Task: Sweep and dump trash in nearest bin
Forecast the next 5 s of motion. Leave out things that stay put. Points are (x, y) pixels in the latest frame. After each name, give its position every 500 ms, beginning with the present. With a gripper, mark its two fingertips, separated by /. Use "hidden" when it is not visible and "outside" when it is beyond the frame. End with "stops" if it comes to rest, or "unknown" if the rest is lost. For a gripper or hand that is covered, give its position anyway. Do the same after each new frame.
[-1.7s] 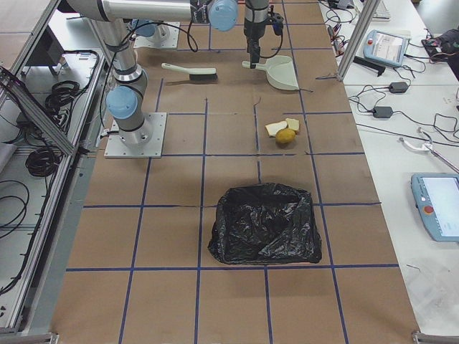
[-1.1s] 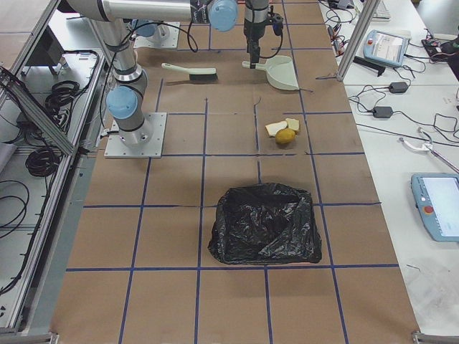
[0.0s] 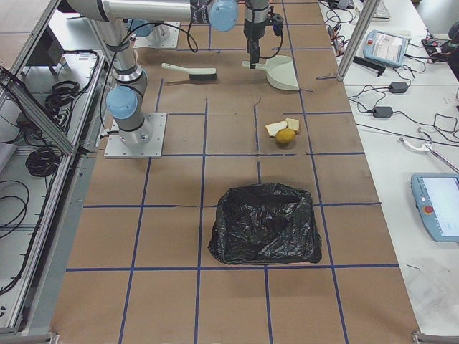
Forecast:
robot's left gripper: (224, 7)/(224, 17) (208, 22)/(207, 32) (194, 36)/(193, 48) (183, 49)/(182, 60) (181, 54)/(179, 66) (182, 59)/(180, 70) (182, 64)/(179, 75) (180, 65)/(179, 76) (178, 66)/(177, 74) stops

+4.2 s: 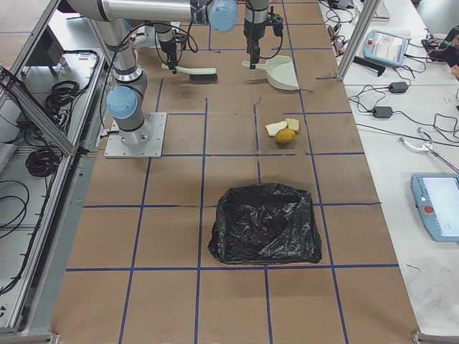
white hand brush with dark bristles: (194, 72) (194, 72) (194, 72) (203, 59) (212, 45) (219, 34) hidden hidden hidden hidden hidden
robot's left gripper: (177, 66)/(176, 73) (176, 67)/(176, 73) (177, 68)/(176, 72) (177, 65)/(177, 68) (188, 51)/(187, 55) (204, 27)/(203, 30) (224, 2)/(224, 5) outside/(230, 0) stops
robot's right gripper: (250, 54)/(252, 69) (250, 54)/(252, 69) (250, 54)/(252, 69) (250, 54)/(252, 69) (250, 53)/(253, 68) (250, 52)/(253, 67) (251, 53)/(254, 67) (251, 51)/(255, 65) (252, 49)/(256, 62) stops

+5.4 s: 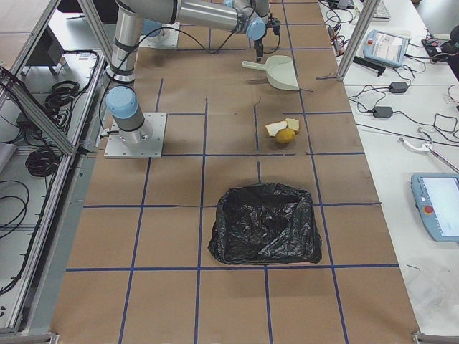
pale green dustpan: (278, 72) (278, 72) (278, 72) (278, 72) (279, 71) (279, 71) (280, 71) (284, 66) (285, 68) (284, 86) (283, 109)
robot's right gripper: (256, 50)/(258, 61) (254, 55)/(257, 66) (254, 60)/(256, 71) (255, 61)/(257, 72) (256, 64)/(258, 73) (257, 67)/(258, 72) (259, 66)/(259, 70) (262, 61)/(263, 65) (263, 63)/(266, 67) (261, 80)/(265, 83) (259, 110)/(266, 114)

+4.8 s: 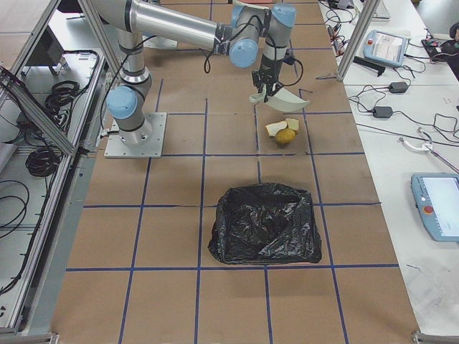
white hand brush with dark bristles: hidden (250, 14) (256, 27) (266, 50) (276, 73) (272, 91) (269, 105) (267, 112) hidden hidden (267, 142)
pale green dustpan: (283, 100) (281, 124) (282, 141) (285, 154) (288, 166) (290, 164) (292, 162) (291, 160) stops
robot's left gripper: (231, 3)/(231, 5) (231, 4)/(231, 7) (237, 19)/(237, 22) (247, 44)/(246, 47) (256, 65)/(255, 68) (258, 85)/(257, 89) (253, 95)/(253, 99) (252, 101)/(252, 105) (247, 111)/(247, 115) (244, 125)/(244, 128) (240, 136)/(240, 138)
robot's right gripper: (259, 97)/(265, 101) (262, 130)/(269, 133) (276, 161)/(285, 162) (286, 176)/(294, 176) (292, 182)/(301, 181) (296, 180)/(304, 180) (297, 176)/(305, 175) (296, 175)/(303, 175) stops

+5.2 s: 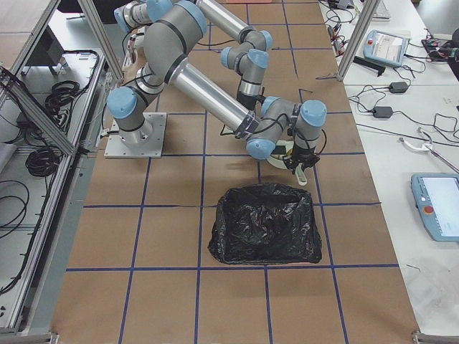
white hand brush with dark bristles: (267, 142) (270, 131) (273, 120) (278, 118) (280, 123) (281, 130) (280, 130) (278, 118) (271, 103) (262, 88) (252, 73)
robot's left gripper: (238, 136)/(238, 138) (245, 125)/(245, 128) (258, 111)/(258, 114) (263, 108)/(264, 112) (264, 113)/(265, 116) (262, 121)/(262, 124) (256, 130)/(256, 132) (261, 117)/(262, 120) (259, 100)/(260, 103) (249, 80)/(250, 84) (231, 69)/(232, 73)

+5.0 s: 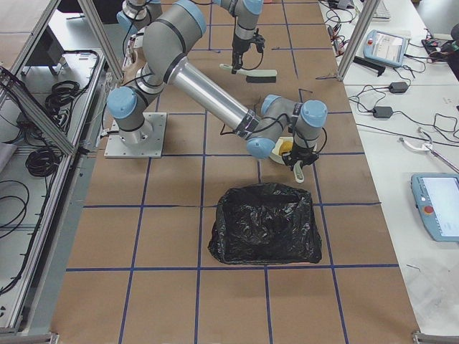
white hand brush with dark bristles: (255, 74) (231, 70) (214, 67) (212, 69) (210, 70) (208, 70) stops
pale green dustpan: (291, 154) (291, 146) (290, 138) (287, 132) (283, 135) (278, 157) (274, 179) (272, 197) (270, 214) (268, 224) (267, 226)
round yellow-brown potato: (289, 148) (289, 139) (287, 132) (284, 127) (280, 130) (274, 153) (270, 175) (267, 193) (264, 211) (263, 218) (263, 217)
pale bread slice: (278, 144) (277, 136) (276, 129) (272, 123) (267, 126) (261, 147) (255, 169) (252, 187) (248, 204) (246, 213) (245, 213)
robot's left gripper: (233, 70)/(234, 73) (211, 63)/(211, 67) (194, 61)/(194, 65) (194, 66)/(193, 69) (192, 66)/(191, 69) (189, 65)/(189, 68) (187, 66)/(187, 69) (189, 66)/(188, 69) (190, 64)/(189, 70) (196, 57)/(194, 67) (214, 43)/(212, 52)
robot's right gripper: (292, 169)/(299, 169) (292, 164)/(300, 164) (291, 152)/(299, 151) (288, 141)/(296, 141) (281, 155)/(289, 155) (277, 177)/(286, 176) (276, 205)/(286, 204) (272, 241)/(283, 240) (267, 253)/(278, 252) (266, 257)/(277, 257) (265, 252)/(277, 252)

